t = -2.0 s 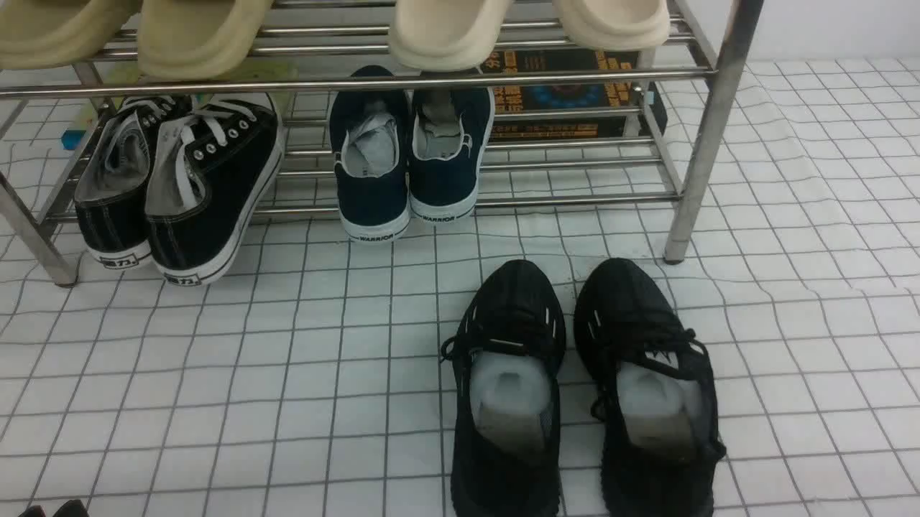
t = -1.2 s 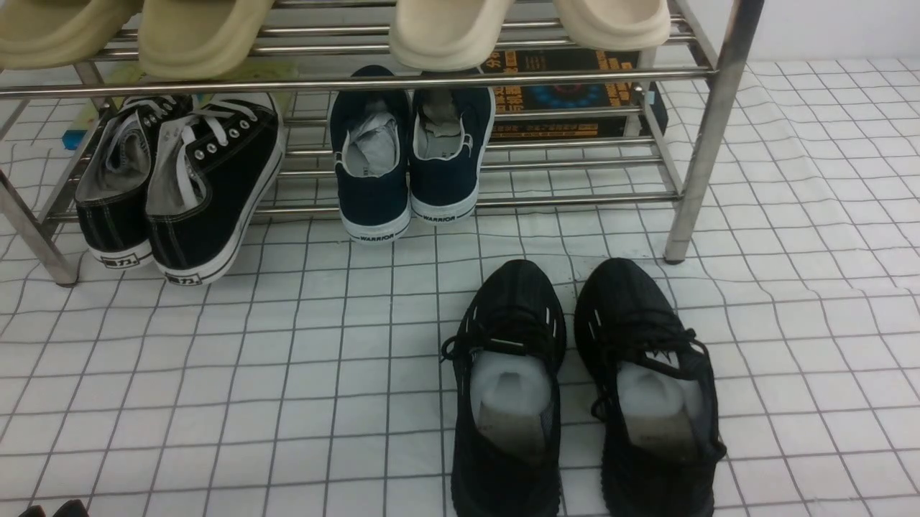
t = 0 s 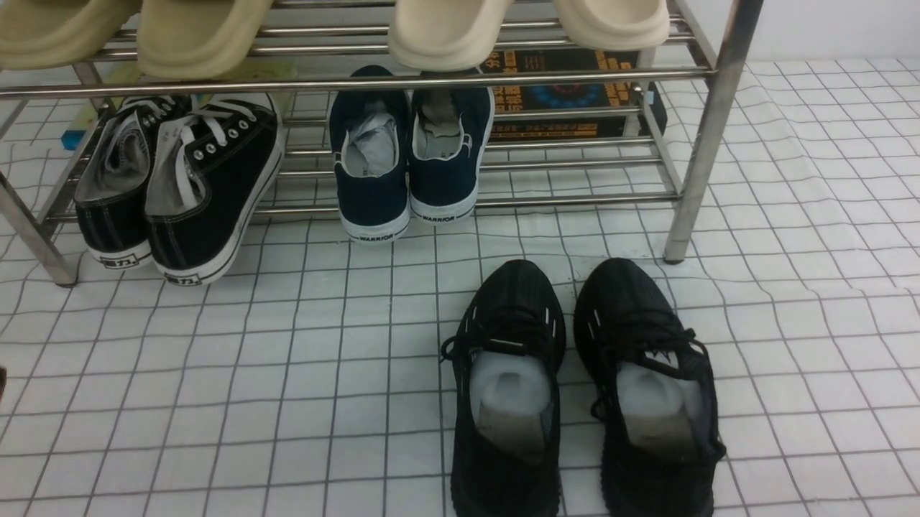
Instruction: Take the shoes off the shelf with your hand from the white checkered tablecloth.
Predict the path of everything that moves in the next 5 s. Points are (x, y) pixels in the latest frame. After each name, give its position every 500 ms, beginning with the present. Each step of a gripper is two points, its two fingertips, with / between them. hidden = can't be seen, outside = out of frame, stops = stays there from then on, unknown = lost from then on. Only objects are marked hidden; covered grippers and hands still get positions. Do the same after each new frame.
black canvas sneaker with white laces: (129, 180) (129, 180) (129, 180) (129, 180) (125, 180) (84, 210) (39, 280) (65, 402) (73, 412) stops
robot's left gripper: outside (112, 262)/(114, 261) outside/(2, 205) (26, 226)/(85, 181) (69, 231)/(99, 206) (43, 223)/(45, 221) outside outside outside/(16, 314) (94, 202)/(147, 177) (164, 219)/(176, 211)

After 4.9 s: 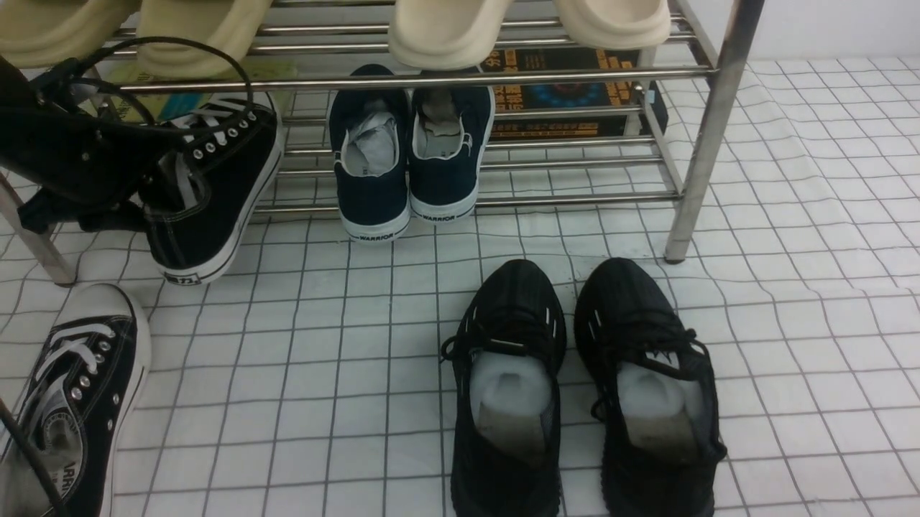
black canvas sneaker with white laces: (211, 185) (177, 227) (203, 383) (206, 392) stops
robot's left gripper: (153, 222)/(183, 205) (132, 250)/(134, 249) (147, 400)/(149, 399) (154, 449)/(159, 447) (7, 361)/(59, 348) outside (32, 479)/(32, 479) (38, 489)/(41, 489) (49, 505)/(55, 505) outside outside

